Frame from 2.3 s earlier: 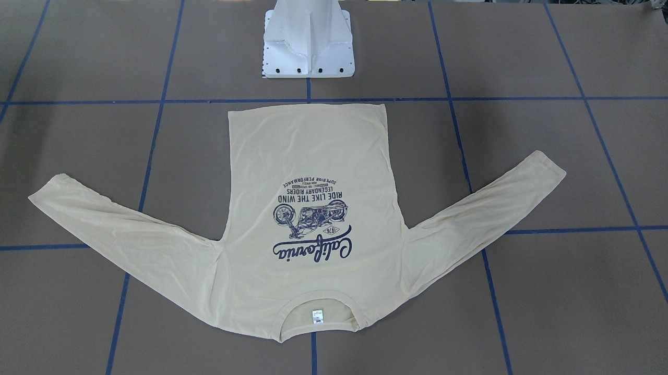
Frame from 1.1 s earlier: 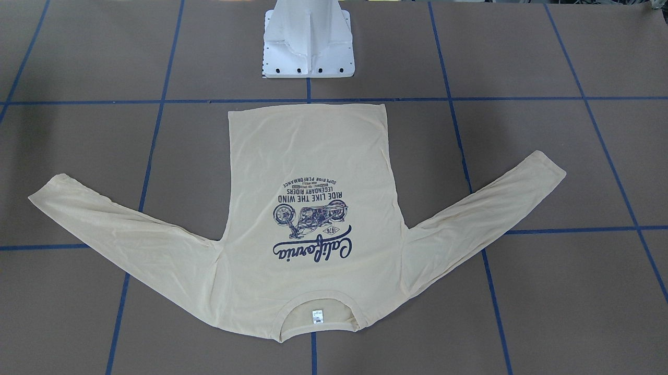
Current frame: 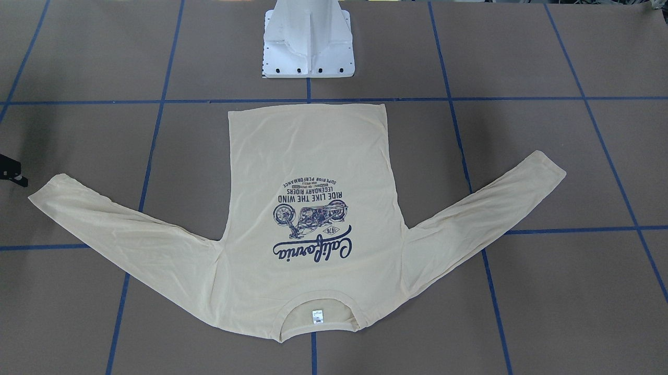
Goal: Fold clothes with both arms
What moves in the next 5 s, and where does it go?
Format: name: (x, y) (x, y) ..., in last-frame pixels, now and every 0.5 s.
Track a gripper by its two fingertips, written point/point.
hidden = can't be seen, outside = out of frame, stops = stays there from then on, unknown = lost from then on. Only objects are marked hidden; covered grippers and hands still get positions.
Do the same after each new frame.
cream long-sleeve printed shirt: (304, 225) (304, 225) (304, 225) (304, 225) (304, 225) (305, 225) (307, 226) (313, 227) (323, 227) (331, 227) (332, 226)
robot's right gripper: (26, 185)/outside (44, 193)/(8, 206) (54, 192)/(22, 205) (53, 192)/(26, 202) (48, 194)/(35, 200) (46, 196)/(46, 196) (75, 185)/(75, 185) (124, 195)/(124, 195) (212, 216)/(212, 216) (357, 230)/(357, 230) (379, 241)/(378, 241)

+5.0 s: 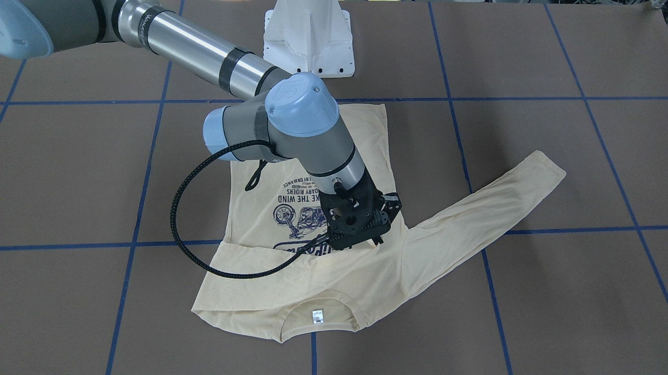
robot's left gripper: outside outside outside outside/(639, 206) (616, 184)/(584, 181) (579, 175)/(548, 178) (580, 170)/(549, 174) (573, 169)/(544, 173) (565, 169)/(541, 172) (559, 170)/(546, 172) (551, 171)/(550, 171)
robot's right gripper: (379, 240)/(378, 240) (396, 241)/(373, 247) (403, 230)/(356, 240) (336, 220)/(290, 224) (238, 196)/(191, 201) (170, 176)/(122, 185) (164, 172)/(116, 182) stops

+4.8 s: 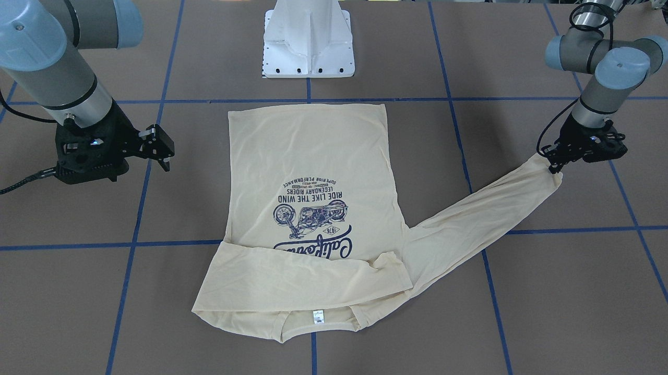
cream long-sleeve printed shirt: (332, 226) (331, 226) (327, 226) (322, 227) (316, 227) stops
robot's left gripper: (553, 172)/(551, 172) (542, 164)/(541, 164) (525, 163)/(524, 163) (477, 186)/(476, 186) (385, 179)/(385, 179) (311, 209)/(310, 209) (286, 222)/(286, 222) (270, 227)/(269, 227) (266, 233)/(266, 233) (264, 229)/(249, 230) (283, 227)/(247, 227)
robot's right gripper: (166, 168)/(118, 177) (164, 168)/(116, 178) (149, 166)/(102, 174) (134, 158)/(86, 165) (127, 157)/(79, 163) stops

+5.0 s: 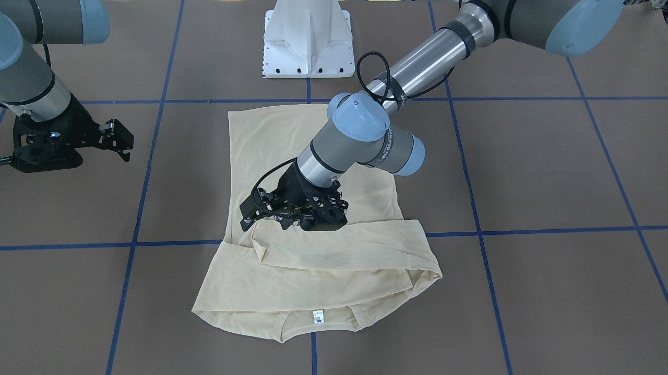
robot's left gripper: (281, 227)/(245, 227) (339, 204)/(304, 206) (391, 160)/(355, 159) (413, 141)/(378, 139) (415, 137)/(382, 136) (413, 135)/(380, 134) (411, 134)/(378, 133) stops
robot's right gripper: (127, 158)/(80, 163) (133, 148)/(87, 153) (161, 128)/(118, 131) (192, 117)/(154, 119) (219, 105)/(185, 106) (240, 99)/(207, 98) (251, 107)/(218, 105) (250, 112)/(217, 109) (248, 117)/(216, 114) (247, 119)/(217, 117) (242, 120)/(224, 118)

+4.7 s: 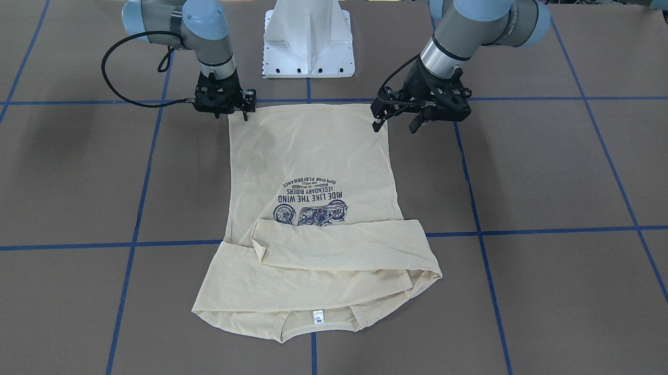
robot's left gripper: (409, 132)/(375, 130) (409, 132)/(375, 130) (409, 131)/(375, 129) (409, 131)/(376, 129) (399, 118)/(367, 120) (389, 102)/(362, 107) (388, 105)/(364, 111) (388, 109)/(368, 114) (386, 109)/(370, 113) (381, 110)/(373, 112) (379, 107)/(378, 107)
robot's right gripper: (246, 119)/(219, 117) (241, 120)/(226, 118) (237, 119)/(230, 118) (239, 115)/(238, 115) stops

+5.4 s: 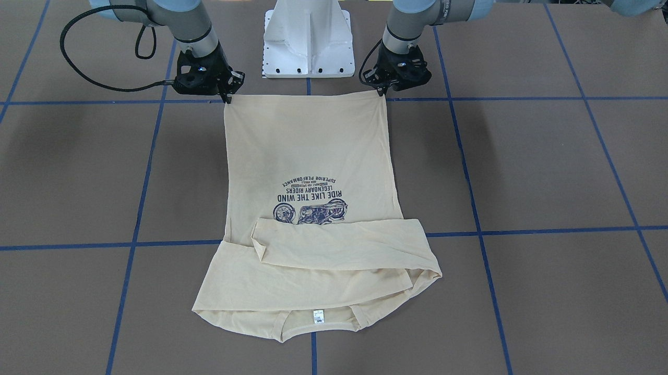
cream long-sleeve printed shirt: (313, 221) (304, 189) (303, 194) (304, 206) (305, 216) (306, 226) (306, 228) stops
robot's left gripper: (380, 95)/(380, 95) (372, 70)/(372, 70) (371, 67)/(370, 67) (384, 102)/(383, 102) (415, 162)/(414, 162) (413, 217)/(412, 217) (406, 239)/(405, 239) (396, 253)/(396, 253) (412, 258)/(411, 258) (418, 260)/(418, 260) (420, 257)/(413, 260)
robot's right gripper: (229, 102)/(229, 102) (217, 73)/(217, 73) (218, 74)/(218, 74) (221, 119)/(220, 119) (202, 165)/(202, 165) (210, 232)/(210, 232) (215, 256)/(215, 256) (218, 263)/(218, 263) (214, 265)/(214, 265) (210, 267)/(210, 267) (210, 269)/(209, 268)

